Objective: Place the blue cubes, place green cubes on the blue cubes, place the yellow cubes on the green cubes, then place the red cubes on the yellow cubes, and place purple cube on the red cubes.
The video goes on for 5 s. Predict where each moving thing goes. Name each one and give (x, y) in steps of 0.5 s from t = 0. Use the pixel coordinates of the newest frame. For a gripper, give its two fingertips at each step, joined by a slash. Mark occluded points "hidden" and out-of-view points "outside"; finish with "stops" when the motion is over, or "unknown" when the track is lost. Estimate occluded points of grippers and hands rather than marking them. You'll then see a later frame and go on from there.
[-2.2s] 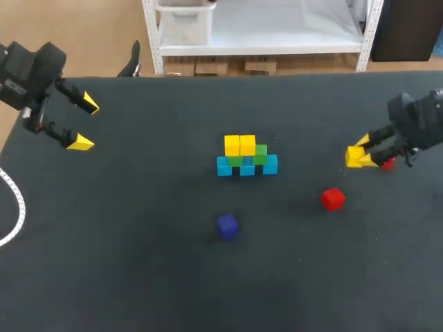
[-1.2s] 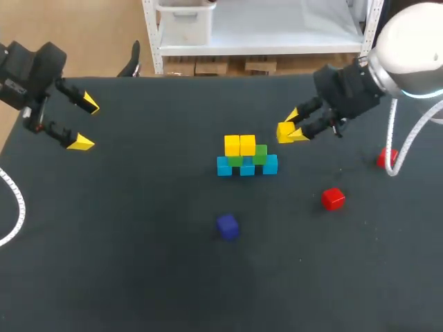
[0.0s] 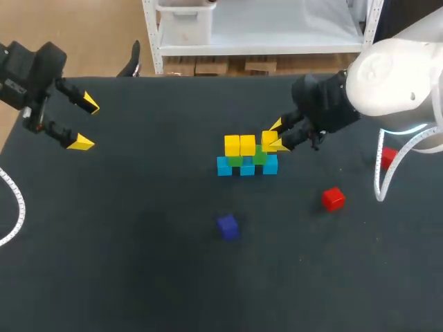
robot's right gripper: (273, 146)/(273, 134) (269, 146)/(269, 135) (269, 147)/(269, 136) (268, 147)/(268, 136) (267, 147)/(267, 136) (267, 148)/(267, 137) (267, 148)/(266, 137) (266, 150)/(266, 135) (275, 154)/(271, 121) (333, 152)/(324, 119) (378, 160)/(376, 126)

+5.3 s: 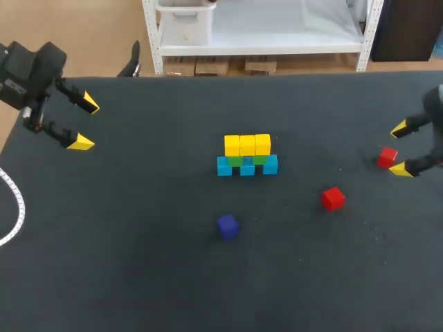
red cube: (387, 158) (387, 158) (387, 158) (387, 158) (386, 157) (364, 146) (328, 129) (294, 116) (272, 123) (260, 129) (258, 132)
robot's right gripper: (393, 170)/(395, 136) (401, 174)/(413, 142) (401, 166)/(411, 136) (388, 168)/(398, 140) (388, 161)/(391, 151) (373, 149)/(375, 139) (325, 129)/(323, 118) (294, 116)/(292, 105) (269, 125)/(267, 113) (262, 132)/(260, 121) (260, 134)/(259, 124)

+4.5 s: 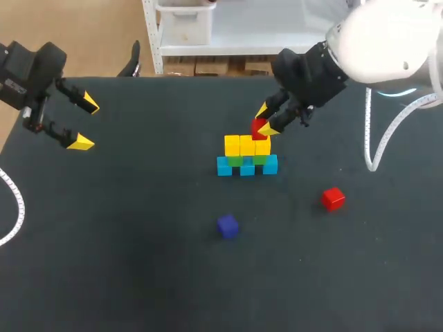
robot's right gripper: (262, 132)/(260, 121) (260, 134)/(259, 124) (259, 134)/(258, 124) (259, 135)/(257, 125) (258, 135)/(257, 125) (258, 135)/(256, 125) (258, 135)/(256, 125) (258, 135)/(256, 124) (259, 138)/(256, 121) (269, 131)/(263, 99) (329, 148)/(314, 113)

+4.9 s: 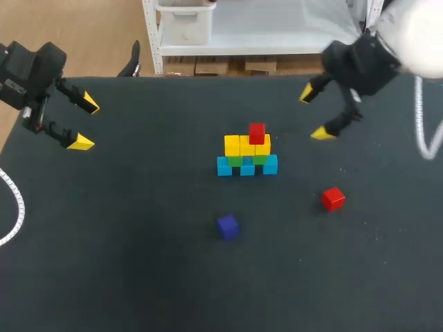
red cube: (333, 199) (333, 199) (333, 199) (332, 199) (323, 196) (294, 201) (265, 214) (259, 220) (259, 226) stops
robot's right gripper: (319, 138)/(308, 104) (359, 185)/(335, 150) (360, 212)/(336, 177) (347, 208)/(327, 182) (331, 193)/(322, 182) (300, 204)/(291, 192) (268, 214)/(259, 202) (263, 218)/(254, 207) (265, 227)/(255, 216) (277, 228)/(254, 202) (327, 209)/(305, 171)

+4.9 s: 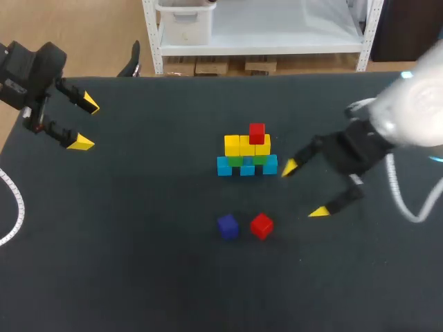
robot's left gripper: (95, 111)/(90, 145) (95, 111)/(90, 145) (95, 111)/(90, 145) (95, 111)/(90, 145) (133, 133)/(119, 171) (167, 160)/(140, 201) (210, 170)/(178, 208) (240, 181)/(213, 217) (268, 194)/(242, 229) (281, 208)/(252, 240) (283, 211)/(255, 241)
robot's right gripper: (310, 213)/(287, 176) (384, 195)/(372, 156) (434, 191)/(418, 152) outside/(430, 147) stops

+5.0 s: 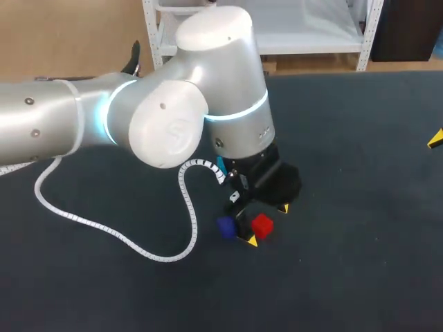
red cube: (262, 226) (262, 226) (261, 217) (228, 171) (216, 143) (215, 124) (227, 125) (235, 128) (239, 130) stops
robot's left gripper: (283, 211)/(255, 241) (273, 211)/(255, 231) (266, 212)/(258, 222) (228, 163)/(224, 174) (201, 122)/(200, 133) (214, 115)/(213, 126) (225, 117)/(225, 127) (236, 121)/(236, 131) (236, 122)/(236, 133) (240, 124)/(239, 134) (240, 125)/(240, 135)

